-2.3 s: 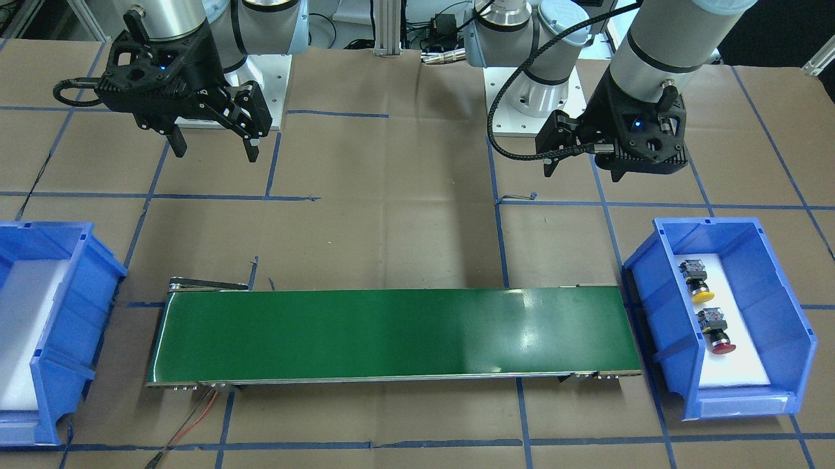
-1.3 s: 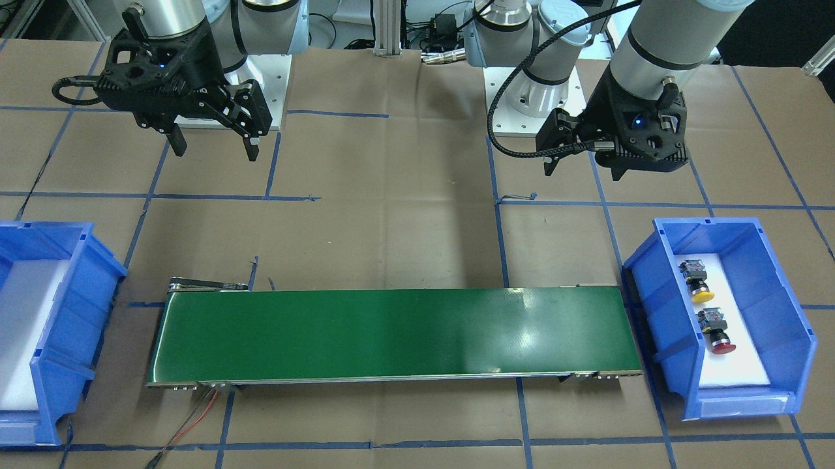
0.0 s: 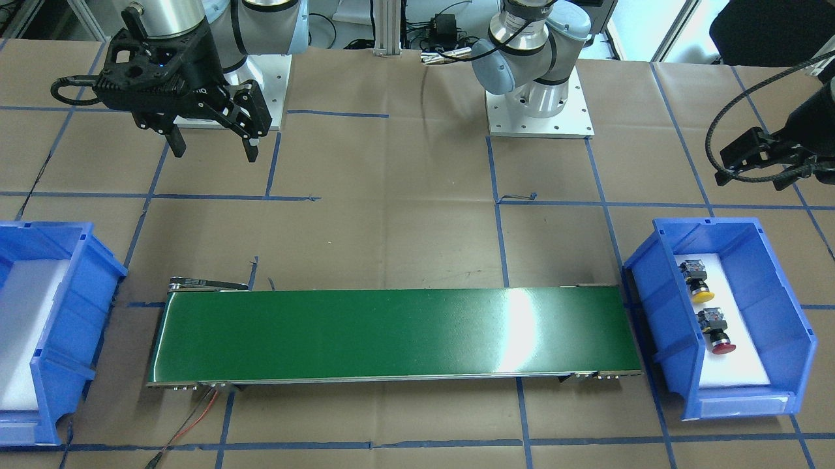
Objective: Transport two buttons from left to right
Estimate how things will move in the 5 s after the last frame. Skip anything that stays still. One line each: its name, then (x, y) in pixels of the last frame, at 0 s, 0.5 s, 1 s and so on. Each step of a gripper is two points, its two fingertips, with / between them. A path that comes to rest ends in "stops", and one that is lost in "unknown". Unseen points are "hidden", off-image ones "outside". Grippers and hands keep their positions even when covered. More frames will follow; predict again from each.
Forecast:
yellow push button: (697, 280) (697, 280) (697, 280) (697, 280) (697, 280) (702, 277) (714, 271) (726, 264) (715, 268) (682, 283) (649, 298)
robot's left gripper: (771, 186)/(718, 182) (776, 205)/(726, 203) (751, 238)/(704, 237) (726, 266)/(682, 265) (710, 277)/(668, 276) (707, 278)/(667, 277) (699, 279)/(681, 279) (714, 271)/(695, 271) (751, 246)/(730, 246) (749, 252)/(724, 251) (672, 280)/(646, 279)

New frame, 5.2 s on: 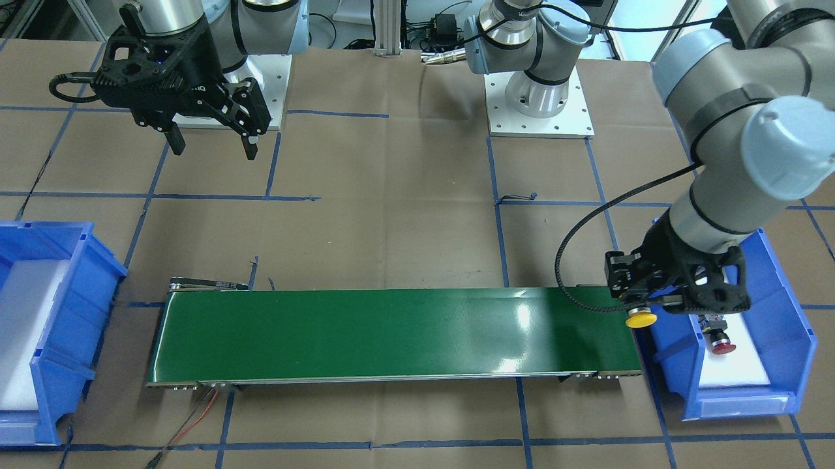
yellow push button: (637, 304) (603, 313) (569, 323) (538, 331) (527, 330) (517, 330) (506, 330) (494, 330) (482, 330) (471, 331) (459, 331)
robot's left gripper: (637, 293)/(612, 293) (567, 330)/(544, 330) (551, 325)/(529, 326) (554, 323)/(523, 324) (584, 303)/(531, 304) (610, 264)/(550, 263) (693, 269)/(633, 266) (771, 266)/(713, 263) (790, 292)/(735, 291) (777, 318)/(726, 317) (752, 338)/(706, 337)

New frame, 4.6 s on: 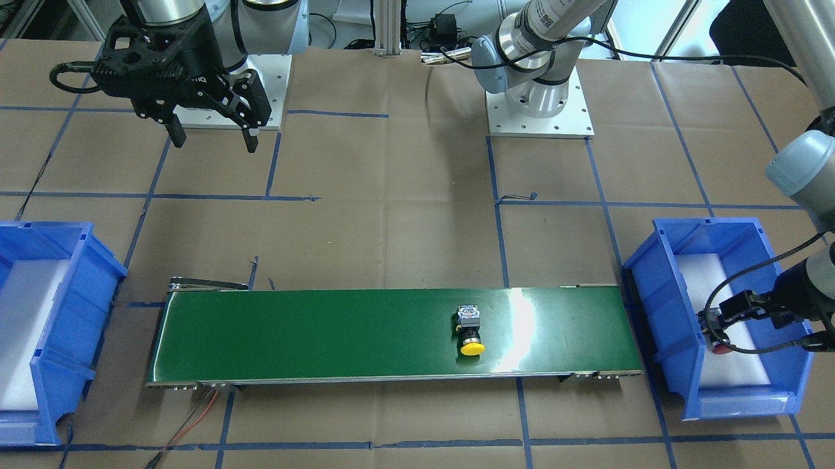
yellow push button: (468, 331) (456, 331) (445, 331) (434, 331) (422, 331) (409, 332) (396, 332) (384, 332) (371, 332) (358, 332) (345, 333)
red push button: (715, 330) (715, 329) (716, 327) (718, 324) (723, 311) (742, 269) (715, 253) (649, 260) (616, 284) (592, 313) (575, 328)
robot's left gripper: (772, 323)/(723, 322) (747, 340)/(700, 339) (736, 341)/(692, 340) (721, 338)/(698, 338) (731, 324)/(714, 324) (754, 278)/(736, 278) (739, 256)/(720, 256) (658, 268)/(639, 270) (617, 280)/(599, 282) (595, 323)/(577, 325) (587, 334)/(569, 335)
robot's right gripper: (251, 148)/(185, 143) (250, 147)/(184, 142) (250, 147)/(184, 142) (251, 150)/(186, 145) (251, 157)/(186, 152) (252, 158)/(186, 153) (254, 159)/(188, 154) (254, 159)/(189, 154) (255, 162)/(190, 157) (256, 168)/(191, 163) (256, 169)/(192, 164)

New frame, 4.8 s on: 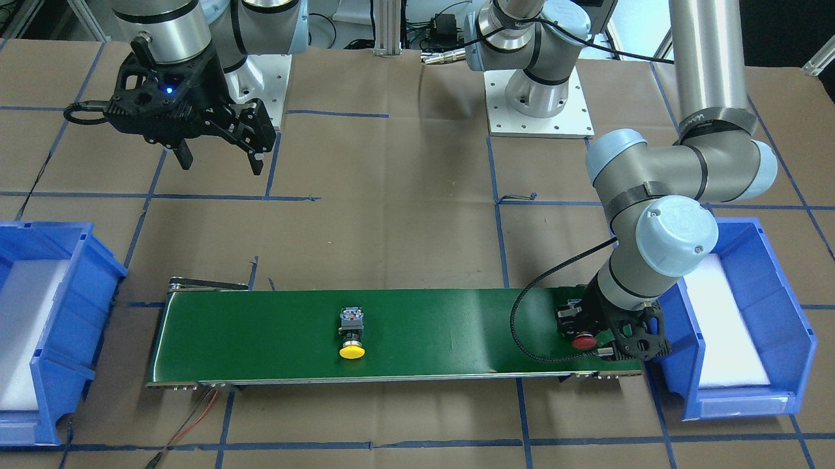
yellow push button: (351, 332) (338, 333) (325, 334) (311, 334) (298, 334) (283, 334) (269, 335) (254, 336) (238, 331) (176, 322) (31, 306)
red push button: (579, 327) (571, 329) (561, 331) (548, 330) (535, 330) (522, 330) (508, 331) (495, 331) (482, 331) (469, 331) (455, 332)
robot's left gripper: (587, 332)/(570, 333) (598, 334)/(567, 337) (621, 295)/(567, 300) (607, 218)/(549, 220) (599, 193)/(540, 193) (610, 194)/(551, 194) stops
robot's right gripper: (256, 169)/(192, 164) (256, 170)/(192, 164) (258, 184)/(194, 178) (269, 237)/(207, 233) (283, 293)/(224, 289) (291, 312)/(236, 308) (295, 323)/(242, 319) (293, 331)/(242, 327) (265, 325)/(233, 323) (221, 315)/(197, 313) (72, 296)/(42, 295)

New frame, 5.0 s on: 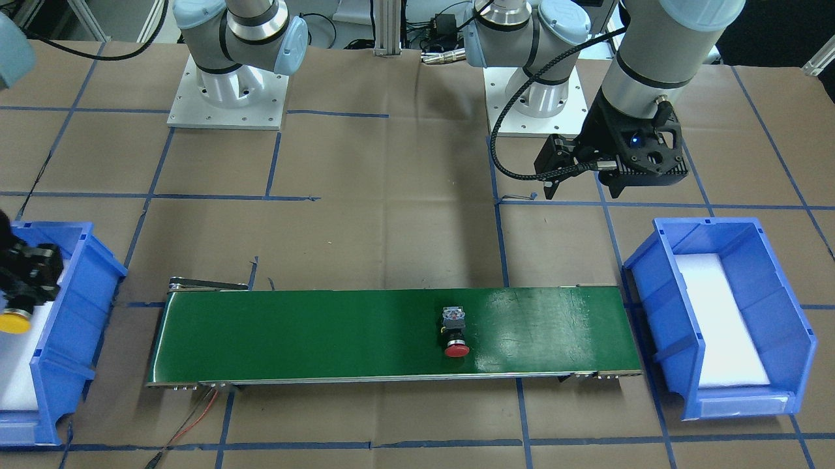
yellow push button: (20, 305) (12, 295) (5, 285) (24, 287) (42, 288) stops
red push button: (454, 332) (442, 332) (429, 332) (416, 333) (402, 333) (389, 334) (376, 334) (363, 334) (351, 334) (338, 334) (325, 334)
robot's right gripper: (57, 294)/(27, 293) outside (26, 277)/(2, 275) (50, 285)/(27, 284) (61, 283)/(39, 281) (63, 284)/(14, 280) outside (31, 292)/outside (153, 248)/(82, 238) (223, 235)/(156, 228) (250, 232)/(188, 227)

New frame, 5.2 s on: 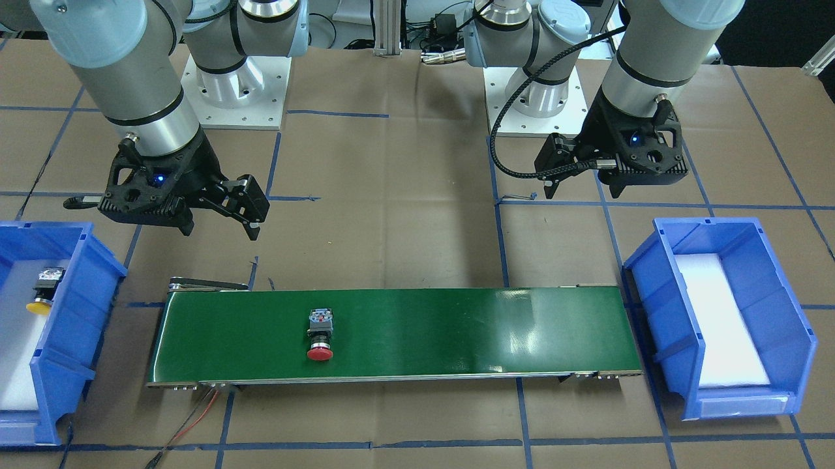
red push button: (320, 335) (307, 335) (293, 335) (279, 336) (265, 337) (221, 330) (130, 312) (39, 294) (19, 308) (17, 330) (15, 353)
robot's right gripper: (253, 234)/(192, 229) (266, 264)/(205, 261) (276, 299)/(216, 297) (282, 314)/(225, 312) (291, 321)/(237, 319) (282, 328)/(235, 324) (237, 329)/(213, 327) (94, 288)/(64, 285) outside outside (30, 347)/(5, 347)

